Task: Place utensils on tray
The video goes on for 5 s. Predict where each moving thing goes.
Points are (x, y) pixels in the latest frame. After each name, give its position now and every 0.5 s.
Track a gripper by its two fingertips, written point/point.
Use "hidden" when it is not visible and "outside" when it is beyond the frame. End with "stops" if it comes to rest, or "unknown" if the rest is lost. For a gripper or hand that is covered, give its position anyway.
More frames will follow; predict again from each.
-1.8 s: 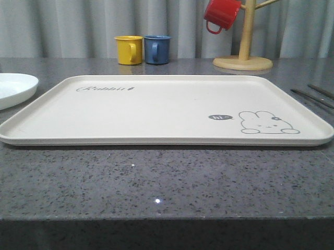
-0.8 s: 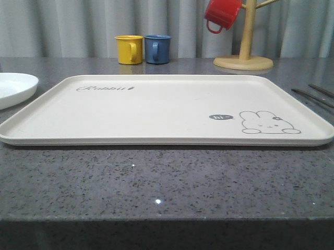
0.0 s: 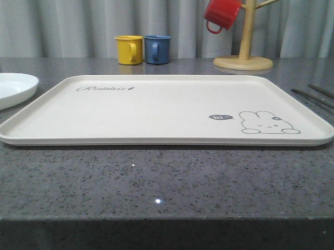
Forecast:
white plate: (4, 91) (4, 91) (4, 91) (4, 91) (4, 91) (7, 59) (50, 70) (91, 102) (98, 108) stops
robot's left gripper: outside outside outside outside outside outside outside (23, 55)/(23, 54) (3, 29)/(25, 23) outside outside

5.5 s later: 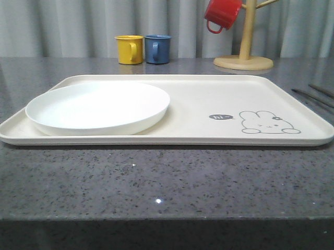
metal fork: (320, 102) (320, 102) (320, 102) (318, 101) (313, 73) (232, 87) (211, 107) stops
robot's right gripper: outside outside (319, 96)/outside (324, 97)/(330, 97) (308, 65)/(312, 65) (225, 69)/(230, 69) (206, 90)/(211, 91) (209, 68)/(228, 72) outside outside outside

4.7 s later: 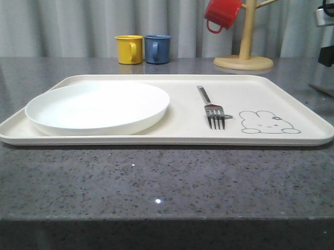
pair of metal chopsticks: (329, 94) (327, 95) (290, 88) (243, 93) (235, 106) stops
metal spoon: hidden hidden hidden hidden hidden hidden hidden hidden hidden (316, 68) (297, 83)
robot's right gripper: outside outside (296, 71)/(306, 73) (237, 88)/(248, 92) (252, 65)/(268, 69) outside outside outside outside (289, 53)/(294, 54) (257, 84)/(261, 85)

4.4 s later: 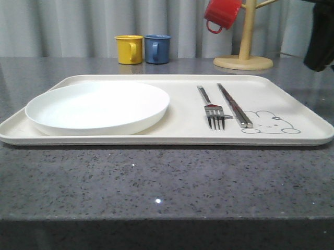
metal spoon: (320, 64) (302, 79) (283, 94) (268, 106) stops
robot's right gripper: (320, 52)/(325, 53) (257, 77)/(261, 79) (253, 86)/(267, 91) outside/(313, 1) outside outside outside stops

